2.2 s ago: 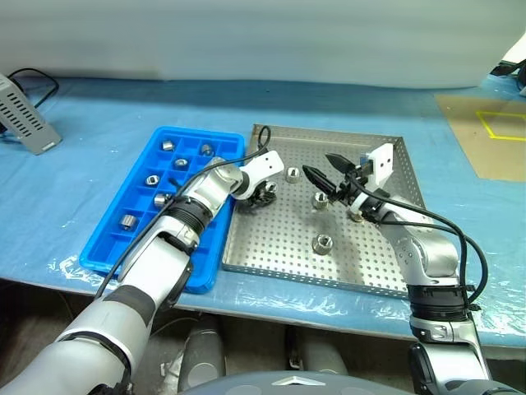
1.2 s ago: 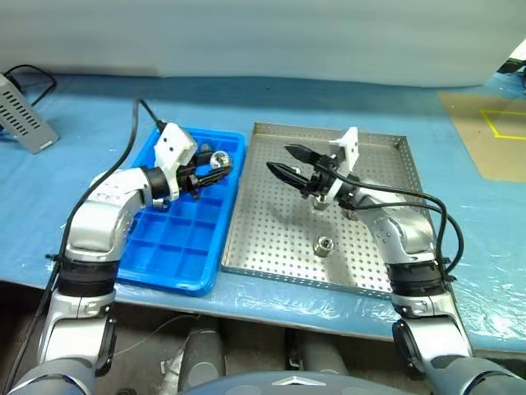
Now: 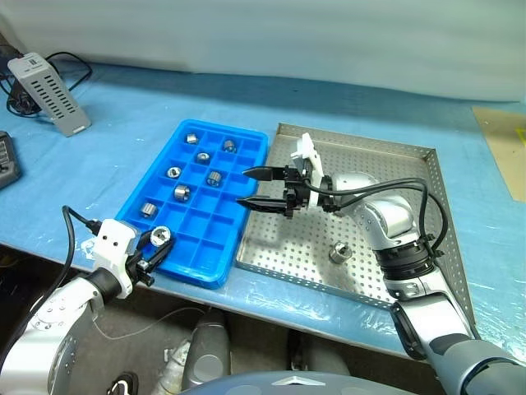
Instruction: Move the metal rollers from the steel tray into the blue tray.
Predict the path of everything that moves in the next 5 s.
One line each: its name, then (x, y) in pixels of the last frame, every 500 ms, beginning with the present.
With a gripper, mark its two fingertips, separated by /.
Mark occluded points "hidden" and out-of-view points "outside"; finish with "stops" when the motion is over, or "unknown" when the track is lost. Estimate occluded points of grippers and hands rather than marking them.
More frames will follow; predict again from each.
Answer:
metal roller: (161, 236) (160, 241) (164, 239) (164, 239) hidden (149, 249) hidden (144, 255) (141, 258) (137, 264) (136, 266)
metal roller: (340, 253) (339, 253) (339, 250) (332, 247) (322, 243) stops
metal roller: hidden hidden hidden (305, 176) (292, 174) (295, 174) (297, 174) hidden hidden hidden (289, 174)
metal roller: hidden hidden (339, 207) (331, 203) (319, 199) (322, 200) (325, 200) (320, 199) stops
metal roller: hidden hidden hidden (373, 219) hidden hidden hidden (353, 208) stops
metal roller: (214, 178) (214, 178) (215, 177) hidden hidden (196, 183) hidden (192, 185) stops
left gripper: (155, 231)/(173, 241) (141, 221)/(173, 234) (173, 164)/(202, 184) (251, 159)/(272, 178) (276, 161)/(295, 172) (283, 164)/(301, 178) (294, 159)/(312, 184) (311, 182)/(324, 208) (353, 175)/(358, 209) (323, 196)/(332, 225) (304, 183)/(319, 206)
right gripper: (236, 201)/(242, 172) (236, 200)/(242, 171) (247, 192)/(254, 165) (289, 175)/(308, 158) (304, 178)/(327, 163) (300, 174)/(323, 160) (296, 191)/(316, 179) (307, 214)/(325, 205) (342, 214)/(355, 208) (358, 172)/(376, 162) (359, 151)/(376, 138)

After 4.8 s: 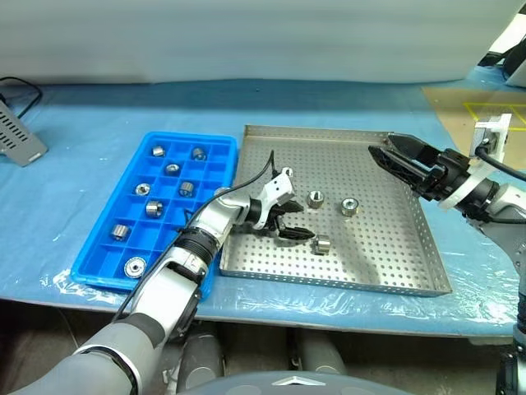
metal roller: (321, 244) (326, 246) (327, 245) (324, 243) (315, 235) (285, 210) (243, 175) (218, 192) (204, 209) (194, 221) (185, 223)
metal roller: (287, 174) hidden (293, 174) (291, 174) (288, 174) (287, 174) (289, 174) hidden hidden hidden (305, 174)
metal roller: (349, 207) (354, 208) (355, 209) (353, 208) (350, 207) (350, 207) (352, 207) hidden hidden (374, 216) (372, 216)
metal roller: (186, 189) (191, 187) (192, 187) (191, 187) (187, 189) hidden hidden hidden hidden (216, 176) hidden
left gripper: (304, 208)/(316, 235) (311, 192)/(325, 218) (322, 217)/(334, 244) (331, 229)/(341, 253) (327, 229)/(334, 247) (296, 207)/(303, 222) (254, 170)/(263, 184) (226, 183)/(238, 197) (211, 197)/(226, 211) (227, 185)/(243, 201) (262, 151)/(279, 169)
right gripper: (368, 147)/(388, 135) (353, 155)/(371, 143) (355, 164)/(375, 153) (358, 169)/(380, 158) (356, 197)/(378, 184) (330, 213)/(348, 193) (290, 207)/(301, 180) (279, 210)/(285, 180) (279, 211)/(283, 181) (284, 202)/(291, 176) (286, 183)/(303, 166)

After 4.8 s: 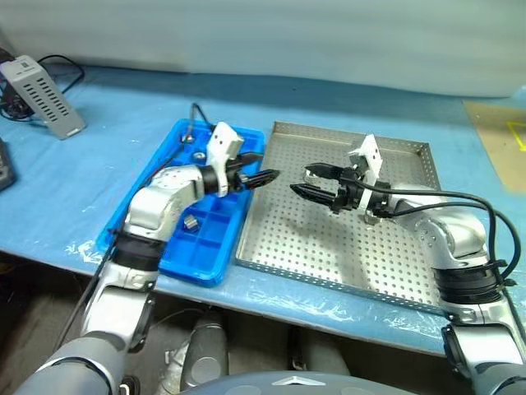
metal roller: hidden hidden hidden hidden hidden hidden (139, 252) (150, 244) stops
metal roller: (191, 222) (178, 225) (175, 225) (176, 225) (176, 225) (175, 225) (174, 225) (186, 221) stops
metal roller: (311, 175) (296, 172) (293, 171) (293, 172) (292, 173) (283, 172) (251, 158) (226, 196) (224, 194) (224, 197) (223, 201)
metal roller: (372, 216) hidden hidden (356, 206) (356, 206) (355, 206) hidden hidden (369, 212) (369, 212) hidden
metal roller: hidden hidden hidden hidden hidden hidden (193, 179) (205, 176) stops
left gripper: (263, 155)/(280, 172) (261, 146)/(278, 164) (254, 152)/(272, 168) (255, 157)/(272, 172) (254, 158)/(273, 173) (243, 158)/(261, 174) (201, 159)/(220, 183) (170, 170)/(192, 192) (173, 167)/(195, 188) (180, 165)/(202, 185) (200, 163)/(220, 182)
right gripper: (290, 186)/(305, 167) (279, 178)/(299, 165) (274, 168)/(296, 162) (272, 165)/(294, 161) (277, 167)/(294, 161) (276, 176)/(283, 161) (245, 151)/(252, 145) (215, 190)/(222, 182) (214, 188)/(221, 181) (216, 183)/(223, 175) (248, 157)/(254, 148)

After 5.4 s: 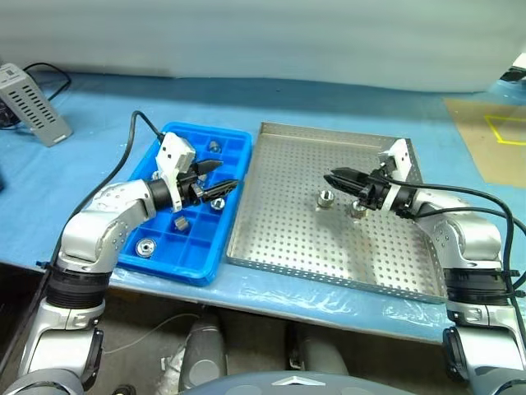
metal roller: (325, 199) (324, 200) (322, 202) (319, 203) (265, 167) (220, 152) (215, 156) (193, 171) stops
left gripper: (223, 163)/(238, 182) (225, 161)/(241, 180) (222, 165)/(239, 183) (217, 163)/(234, 182) (191, 144)/(212, 164) (175, 137)/(198, 155) (181, 144)/(203, 164) (190, 149)/(210, 168) (108, 113)/(137, 132) (187, 156)/(206, 177) (208, 159)/(226, 179)
right gripper: (324, 177)/(331, 170) (316, 189)/(326, 184) (310, 194)/(319, 187) (309, 194)/(317, 188) (255, 157)/(264, 150) (210, 143)/(219, 137) (215, 141)/(227, 134) (214, 139)/(233, 129) (205, 104)/(225, 91) (297, 179)/(308, 160) (331, 203)/(345, 187)

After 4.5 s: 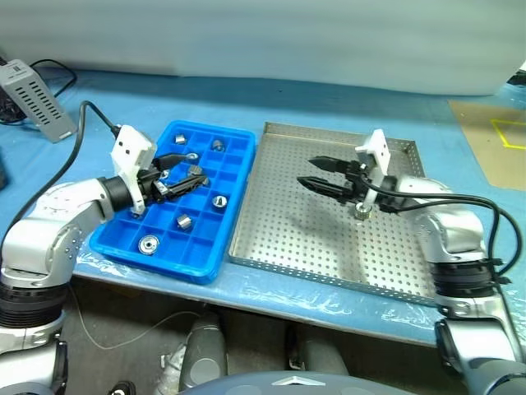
metal roller: (362, 211) (362, 211) (364, 211) (359, 207) (329, 193) (222, 144) (230, 137) hidden hidden hidden hidden
left gripper: (187, 156)/(206, 177) (208, 159)/(226, 179) (220, 160)/(238, 179) (221, 158)/(239, 176) (212, 159)/(230, 177) (163, 142)/(185, 160) (171, 150)/(194, 168) (170, 151)/(193, 168) (164, 148)/(187, 167) (141, 149)/(165, 165) (140, 149)/(164, 165)
right gripper: (297, 179)/(308, 160) (331, 203)/(345, 187) (355, 219)/(371, 203) (353, 215)/(367, 205) (324, 203)/(336, 193) (214, 150)/(228, 142) (222, 144)/(236, 134) (218, 154)/(235, 142) (196, 154)/(210, 137) (186, 173)/(201, 152) (190, 172)/(205, 154)

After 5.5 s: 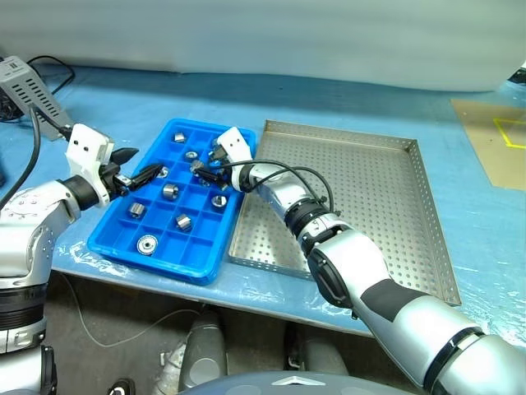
metal roller: (197, 167) (197, 167) (197, 169) (193, 169) (196, 169) (192, 169) (199, 159) (207, 149) (223, 139) (236, 139) (244, 143)
metal roller: (205, 179) (205, 179) (205, 178) (201, 179) (203, 178) (201, 179) (208, 172) (216, 164) (232, 156) (243, 157) (251, 160)
left gripper: (139, 150)/(164, 165) (147, 152)/(171, 167) (181, 151)/(203, 164) (191, 157)/(212, 170) (189, 161)/(210, 174) (187, 162)/(206, 170) (196, 153)/(214, 161) (205, 144)/(221, 152) (221, 133)/(240, 141) (234, 133)/(253, 142) (242, 136)/(261, 144)
right gripper: (194, 170)/(210, 155) (194, 169)/(212, 151) (219, 146)/(238, 132) (237, 143)/(254, 132) (242, 146)/(260, 137) (241, 146)/(260, 137) (238, 152)/(256, 142) (235, 158)/(252, 146) (235, 166)/(253, 151) (247, 167)/(265, 151) (238, 169)/(256, 153)

